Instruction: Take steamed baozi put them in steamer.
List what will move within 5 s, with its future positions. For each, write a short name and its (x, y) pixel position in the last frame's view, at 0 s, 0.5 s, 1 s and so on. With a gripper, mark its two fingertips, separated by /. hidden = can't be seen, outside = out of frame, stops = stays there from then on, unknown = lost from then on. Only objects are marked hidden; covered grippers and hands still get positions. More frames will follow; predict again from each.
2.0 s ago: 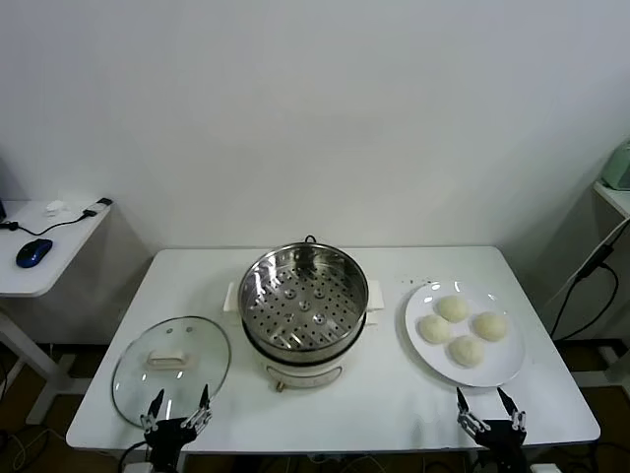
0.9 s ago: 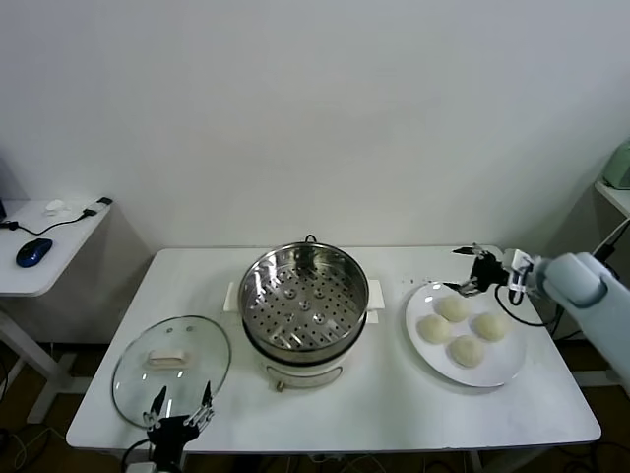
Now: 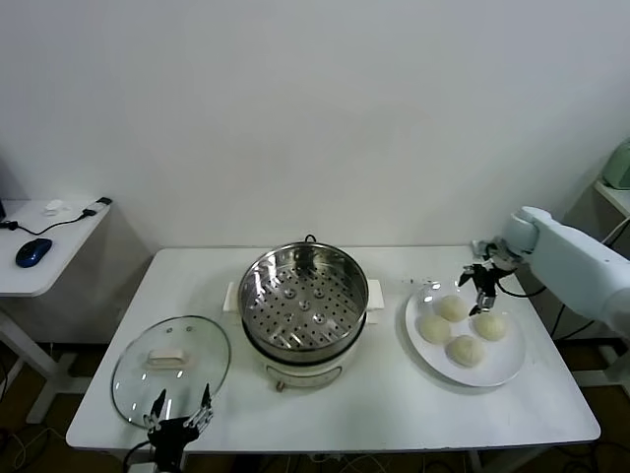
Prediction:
white baozi: (452, 308) (452, 308) (449, 298) (391, 233) (330, 251) (311, 272) (305, 277) stops
robot's right gripper: (462, 289)/(471, 319) (452, 295)/(459, 319) (450, 282)/(457, 304) (373, 214)/(390, 236) (313, 256)/(341, 266) (298, 275)/(325, 279) (289, 274)/(323, 280) (345, 227)/(378, 246) (442, 273)/(460, 305) (442, 308)/(451, 340) (435, 317)/(441, 343)

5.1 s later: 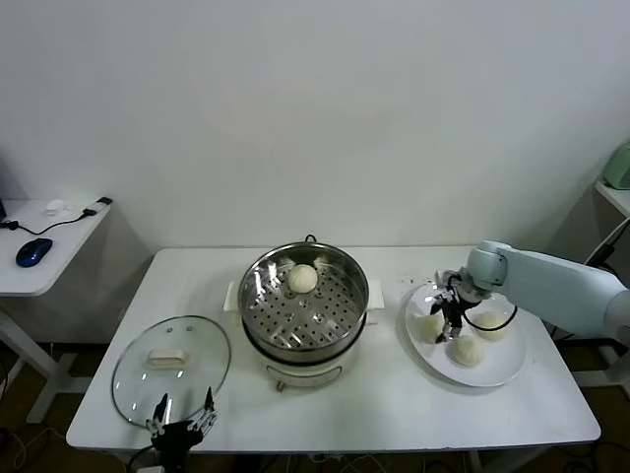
white baozi: (434, 329) (430, 290) (371, 268) (316, 287) (272, 303) stops
white baozi: (467, 351) (467, 351) (467, 351) (467, 351) (467, 351) (467, 351) (467, 351) (467, 351) (467, 351) (436, 322) (363, 261)
robot's right gripper: (435, 317)/(440, 343) (425, 268)/(431, 294) (325, 247)/(331, 276) (284, 282)/(288, 309) (270, 285)/(276, 319) (345, 246)/(357, 279) (456, 293)/(468, 327) (467, 327)/(476, 361) (468, 340)/(474, 367) (457, 308)/(464, 332) (351, 257)/(372, 278)

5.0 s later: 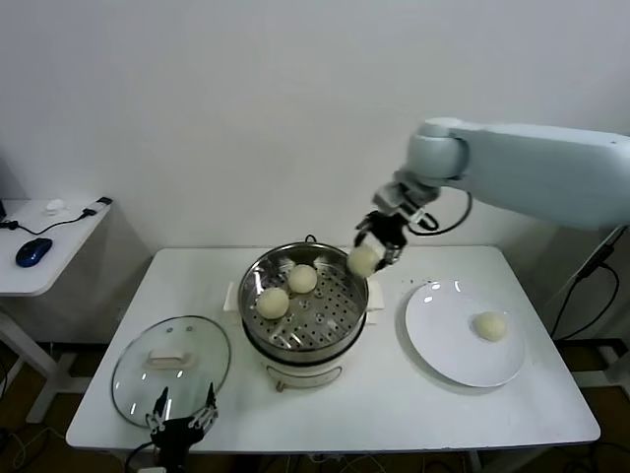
white baozi: (363, 261) (309, 314) (298, 328) stops
white baozi: (490, 326) (490, 326) (490, 326) (490, 326) (490, 326) (490, 326) (490, 326) (488, 321) (463, 288) (378, 251) (334, 286)
robot's right gripper: (351, 257)/(372, 278) (299, 312)/(328, 318) (287, 331)/(315, 334) (289, 311)/(330, 317) (385, 234)/(418, 256) (475, 271)/(493, 302) (490, 306)/(503, 336) (488, 314)/(498, 340) (465, 272)/(474, 297) (367, 238)/(374, 266) (337, 278)/(341, 306)

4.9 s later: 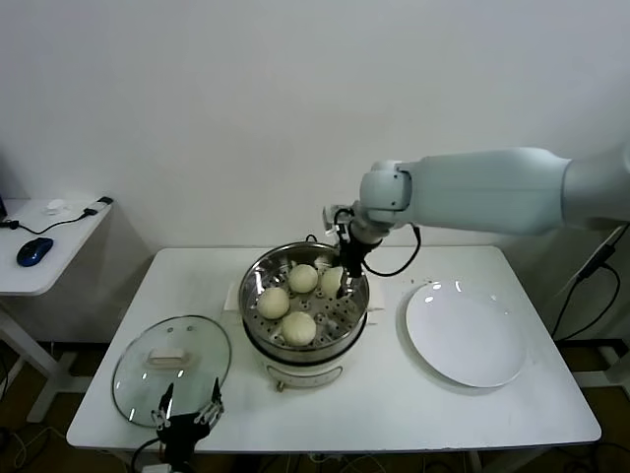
white baozi: (335, 283) (332, 297) (332, 303) stops
robot's left gripper: (170, 383)/(214, 377) (170, 384)/(214, 379) (168, 384)/(213, 379) (165, 375)/(210, 371) (153, 350)/(200, 350) (135, 339)/(181, 348) (141, 347)/(166, 365) (145, 347)/(160, 366) (149, 337)/(161, 356) (157, 342)/(162, 351) (156, 347)/(157, 348)
robot's right gripper: (339, 272)/(343, 300) (333, 290)/(337, 319) (329, 275)/(334, 309) (360, 187)/(346, 218) (427, 201)/(399, 221) (478, 296)/(445, 304) (487, 349)/(452, 352) (493, 360)/(455, 360) stops

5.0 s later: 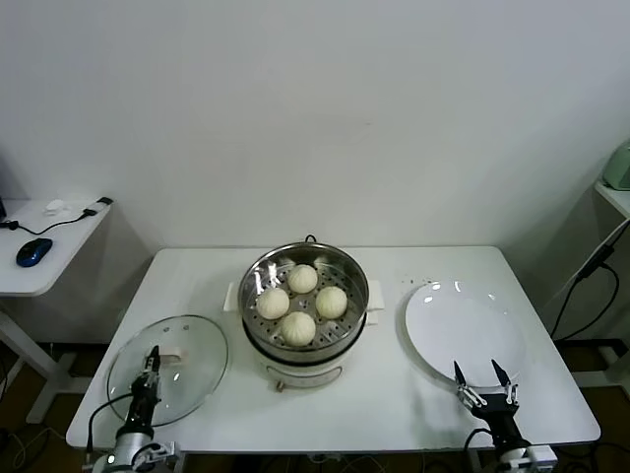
glass lid with white handle: (167, 371) (137, 329) (186, 295) (230, 294) (273, 293) (308, 293) stops
robot's left gripper: (156, 347)/(157, 348) (118, 310)/(120, 311) (156, 266)/(158, 268) (236, 256)/(237, 259) (285, 254)/(286, 257) (296, 262)/(296, 264) (295, 265)/(295, 267) (294, 265)/(294, 268) (293, 258)/(296, 273) (283, 255)/(294, 283) (213, 255)/(250, 278)
robot's right gripper: (496, 361)/(458, 361) (502, 353)/(463, 355) (501, 350)/(461, 352) (501, 350)/(461, 353) (509, 355)/(469, 357) (513, 356)/(472, 357) (515, 353)/(474, 353) (515, 353)/(473, 354) (516, 351)/(474, 352) (512, 348)/(470, 350) (509, 344)/(467, 346)

